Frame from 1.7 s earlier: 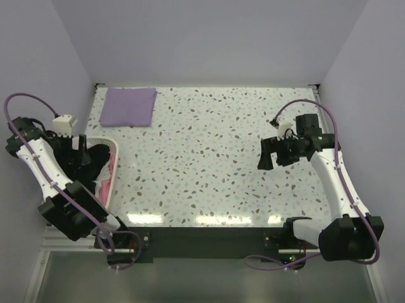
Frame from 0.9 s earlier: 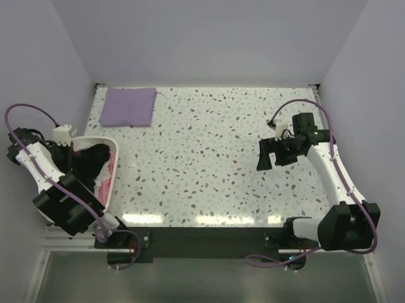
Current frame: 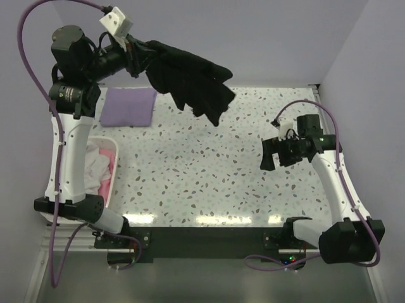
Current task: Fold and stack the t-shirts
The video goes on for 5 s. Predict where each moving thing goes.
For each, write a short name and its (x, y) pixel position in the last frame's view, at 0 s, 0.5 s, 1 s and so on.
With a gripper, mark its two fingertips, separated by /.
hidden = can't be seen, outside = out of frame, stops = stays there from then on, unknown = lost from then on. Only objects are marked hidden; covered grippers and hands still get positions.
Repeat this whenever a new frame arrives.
black t-shirt: (189, 80) (213, 128) (218, 139) (218, 139) (218, 148) (225, 152) stops
robot's left gripper: (157, 49)/(159, 52) (125, 133)/(139, 139) (171, 155)/(179, 169) (181, 159)/(185, 167) (170, 159)/(170, 159) (165, 149)/(165, 149) (162, 148)/(162, 148) (163, 153)/(163, 153) (163, 153)/(163, 153) (163, 152)/(163, 152) (152, 138)/(153, 139)
robot's right gripper: (261, 167)/(279, 161) (266, 164)/(285, 155) (261, 156)/(276, 151) (261, 149)/(272, 146) (273, 147)/(273, 147) (280, 124)/(280, 124) (275, 140)/(282, 136) (256, 175)/(259, 170) (252, 178)/(255, 171) (256, 174)/(257, 173) (260, 150)/(260, 149)

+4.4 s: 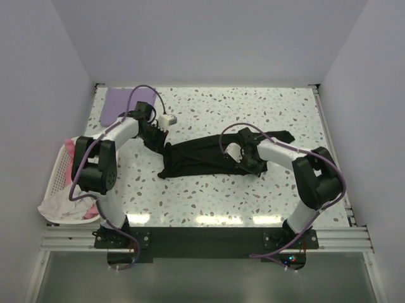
black t-shirt: (225, 155) (225, 155) (225, 155) (225, 155) (225, 155) (225, 155) (225, 155) (225, 155) (225, 155) (221, 151) (223, 116)
robot's left gripper: (163, 153)/(163, 153) (155, 141)/(156, 142) (153, 140)/(160, 145) (160, 170)/(165, 171) (165, 164)/(168, 165) (166, 165)/(168, 165) (167, 163)/(169, 163) (168, 164)/(170, 164) (169, 164)/(170, 164) (159, 126)/(159, 126) (128, 69)/(128, 69)
robot's right gripper: (256, 174)/(256, 174) (259, 150)/(260, 150) (264, 148)/(264, 148) (264, 146)/(264, 146) (264, 146)/(264, 146) (264, 146)/(264, 146) (264, 147)/(264, 147) (263, 148)/(263, 148) (263, 147)/(264, 147) (273, 133)/(273, 132) (292, 84)/(292, 84)

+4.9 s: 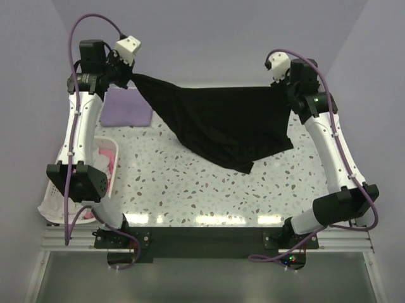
black t-shirt: (225, 120) (212, 86) (209, 114) (212, 153) (215, 177) (217, 172) (218, 172) (219, 173) (220, 180) (220, 181) (221, 116)
robot's left gripper: (133, 75)/(133, 75) (92, 44)/(92, 44) (33, 41)/(33, 41) (121, 75)/(121, 75) (162, 108)/(162, 108) (161, 108)/(161, 108) (152, 110)/(152, 110) (152, 120)/(152, 120) (160, 151)/(160, 151) (153, 145)/(153, 145) (131, 67)/(131, 67)
robot's right gripper: (289, 90)/(289, 89) (331, 57)/(331, 57) (380, 60)/(381, 60) (297, 82)/(297, 82) (269, 122)/(269, 122) (272, 116)/(272, 116) (275, 114)/(275, 114) (278, 110)/(278, 110) (280, 124)/(281, 124) (282, 124)/(283, 124) (305, 61)/(306, 61)

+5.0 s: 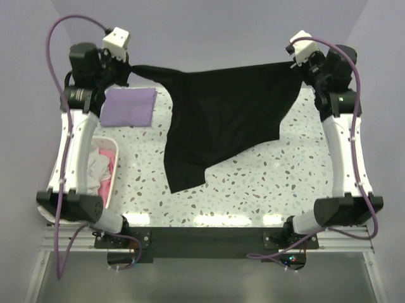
black t-shirt: (221, 115) (221, 134) (221, 154) (222, 167) (225, 170) (227, 171) (229, 177) stops
robot's left gripper: (131, 67)/(131, 67) (43, 92)/(43, 92) (105, 58)/(105, 58) (171, 102)/(171, 102) (168, 97)/(168, 97) (167, 124)/(167, 124) (172, 155)/(172, 155) (177, 162)/(177, 162) (171, 162)/(175, 166) (163, 137)/(170, 142) (161, 146)/(167, 150)
robot's right gripper: (305, 61)/(306, 61) (364, 72)/(365, 72) (309, 73)/(309, 73) (275, 123)/(275, 123) (278, 113)/(278, 113) (285, 115)/(285, 115) (289, 133)/(289, 133) (290, 134)/(290, 134) (289, 145)/(289, 144) (289, 146)/(289, 146) (294, 145)/(295, 140)

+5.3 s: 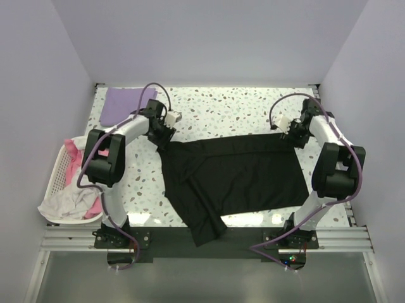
black t-shirt: (230, 179) (223, 166) stops
robot's left gripper: (161, 145)/(166, 149) (161, 120)/(168, 124) (153, 147)/(160, 153) (152, 169)/(158, 174) (147, 166)/(151, 169) (165, 173)/(168, 175) (159, 160)/(164, 165) (174, 155)/(179, 162) (178, 157)/(180, 160) (180, 153)/(180, 153) (184, 152)/(184, 152)
robot's right gripper: (294, 146)/(297, 139) (285, 149)/(289, 144) (290, 161)/(293, 157) (288, 177)/(291, 174) (291, 173)/(293, 171) (291, 173)/(293, 170) (291, 163)/(293, 160) (290, 146)/(292, 144) (286, 146)/(288, 143) stops

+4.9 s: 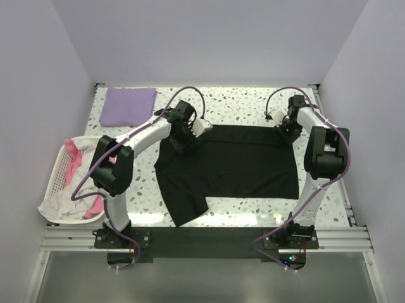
robot's left gripper: (184, 152)/(184, 152) (181, 159)/(181, 159) (185, 142)/(190, 148) (185, 145)/(192, 149) (192, 149)/(197, 151) (201, 155)/(204, 159) (179, 136)/(184, 141) (172, 139)/(178, 143) (167, 140)/(172, 143) (170, 126)/(176, 130) (166, 135)/(169, 137)
robot's right gripper: (286, 146)/(288, 144) (287, 145)/(290, 143) (288, 142)/(290, 140) (288, 142)/(290, 140) (288, 143)/(290, 140) (288, 143)/(290, 141) (287, 144)/(289, 141) (285, 147)/(288, 143) (285, 146)/(287, 144) (281, 136)/(283, 134) (283, 140)/(285, 138)

